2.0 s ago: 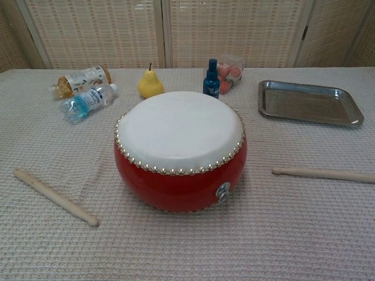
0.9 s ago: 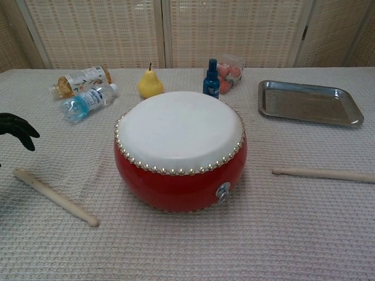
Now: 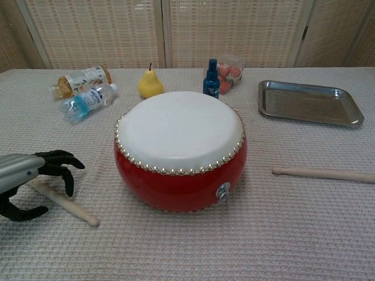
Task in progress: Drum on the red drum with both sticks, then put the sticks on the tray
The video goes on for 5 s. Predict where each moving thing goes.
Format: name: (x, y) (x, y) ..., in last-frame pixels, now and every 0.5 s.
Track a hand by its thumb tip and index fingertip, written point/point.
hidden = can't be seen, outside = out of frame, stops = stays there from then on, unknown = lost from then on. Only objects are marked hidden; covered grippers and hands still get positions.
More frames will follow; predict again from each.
wooden drumstick: (56, 197) (56, 197) (60, 197) (48, 179) (31, 150) (23, 166) (26, 163) (29, 155) (30, 151) stops
left robot hand: (46, 209)/(70, 195) (60, 208)/(76, 203) (61, 207)/(72, 207) (51, 193)/(60, 184) (10, 144)/(20, 128) (0, 149)/(7, 128) (25, 139)/(20, 125) (45, 131)/(37, 120) (51, 132)/(45, 121) (58, 146)/(50, 128) (69, 156)/(57, 135)

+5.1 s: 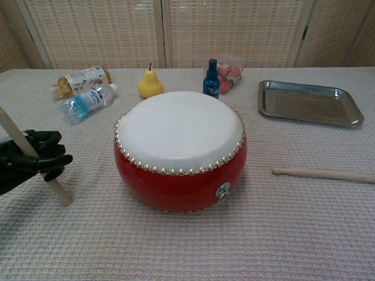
wooden drumstick: (29, 151) (28, 152) (28, 147) (31, 143) (20, 131) (3, 117) (2, 67) (1, 67) (1, 67) hidden hidden
wooden drumstick: (329, 174) (329, 174) (329, 174) (329, 174) (329, 174) (329, 174) (329, 174) (329, 174) (329, 174) (330, 174) (331, 157)
left robot hand: (71, 158)/(59, 137) (79, 176)/(65, 152) (82, 183)/(64, 162) (76, 178)/(59, 165) (60, 163)/(45, 153) (37, 141)/(21, 130) outside outside outside outside outside
right robot hand: outside outside outside outside outside outside (374, 176)/(369, 155) (351, 177)/(344, 158) (312, 179)/(303, 163) (303, 179)/(297, 169) (306, 150)/(303, 138)

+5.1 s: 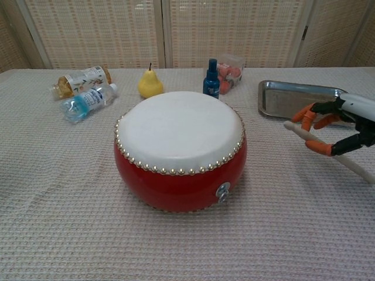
wooden drumstick: (331, 152) (352, 112) (348, 120) (350, 123) (350, 124) (349, 127) (354, 136) (348, 130) (337, 111) (320, 87) (281, 64)
right robot hand: (307, 143)/(305, 131) (366, 81)/(359, 74) (360, 94)/(353, 89) (367, 97)/(356, 91) (351, 112)/(340, 102) (337, 129)/(335, 121) (324, 143)/(337, 139) (308, 152)/(337, 153) (299, 147)/(336, 152) (298, 116)/(333, 120) (281, 84)/(311, 79)

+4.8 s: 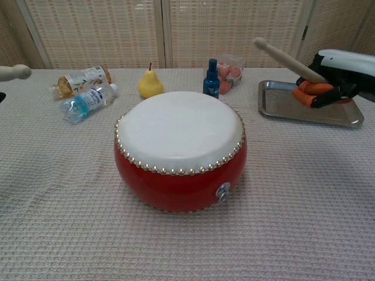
wooden drumstick: (2, 74) (42, 96) (73, 101) (96, 121) (91, 93) (103, 110) (98, 95) (93, 87) (99, 96) (99, 96) (96, 93)
wooden drumstick: (302, 71) (260, 64) (255, 100) (241, 56) (255, 97) (245, 66) (250, 91) (255, 98) (249, 81) (253, 85) (256, 84)
left robot hand: (4, 95)/(0, 82) (46, 106)/(36, 102) (66, 114)/(57, 107) (80, 129)/(74, 123) (80, 112)/(71, 106) (87, 122)/(79, 116) (85, 110)/(76, 105) (81, 103)/(72, 98) (85, 110)/(77, 106) (85, 109)/(76, 105) (83, 107)/(74, 102)
right robot hand: (294, 91)/(328, 90) (268, 82)/(291, 74) (264, 111)/(278, 104) (250, 70)/(268, 61) (265, 104)/(281, 97) (254, 79)/(272, 70) (260, 101)/(276, 94) (264, 108)/(279, 101) (259, 91)/(277, 84) (263, 95)/(280, 88) (265, 94)/(282, 87)

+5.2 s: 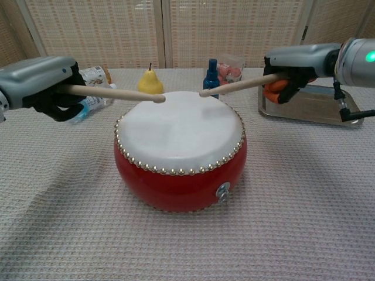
wooden drumstick: (95, 91) (107, 111) (83, 73) (49, 54) (34, 58) (30, 64) (31, 59) (46, 57) (89, 69) (118, 74) (139, 75)
wooden drumstick: (257, 82) (245, 66) (259, 95) (287, 72) (315, 63) (327, 92) (329, 115) stops
left robot hand: (82, 106)/(73, 101) (88, 121)/(80, 116) (71, 91)/(62, 85) (42, 77)/(31, 71) (26, 82)/(14, 76) (20, 87)/(9, 81) (22, 83)/(10, 77) (36, 79)/(24, 73) (69, 84)/(59, 77) (92, 88)/(84, 81) (109, 89)/(103, 81)
right robot hand: (265, 93)/(282, 85) (255, 77)/(274, 69) (268, 105)/(284, 98) (294, 85)/(311, 79) (319, 77)/(335, 71) (330, 97)/(333, 85) (323, 105)/(313, 77) (298, 85)/(281, 51) (269, 52)/(251, 23) (222, 64)/(216, 41) (181, 81)/(184, 62)

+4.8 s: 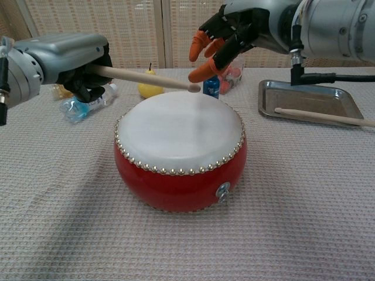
wooden drumstick: (131, 76) (151, 73) (164, 77) (165, 80) (165, 80) (166, 80) (166, 79) (165, 76) (166, 73) (169, 69) (177, 63)
left robot hand: (103, 90)/(97, 82) (118, 88)/(114, 80) (129, 91)/(127, 82) (130, 94)/(128, 85) (129, 97)/(129, 87) (130, 97)/(130, 88) (129, 96)/(129, 87) (129, 98)/(137, 81) (130, 104)/(157, 67) (124, 105)/(158, 52) (108, 100)/(139, 44)
right robot hand: (190, 78)/(192, 59) (166, 85)/(172, 66) (160, 87)/(166, 70) (158, 90)/(163, 74) (158, 88)/(163, 74) (158, 88)/(162, 73) (158, 87)/(164, 72) (158, 84)/(166, 71) (162, 81)/(169, 69) (165, 77)/(174, 65) (178, 72)/(187, 60)

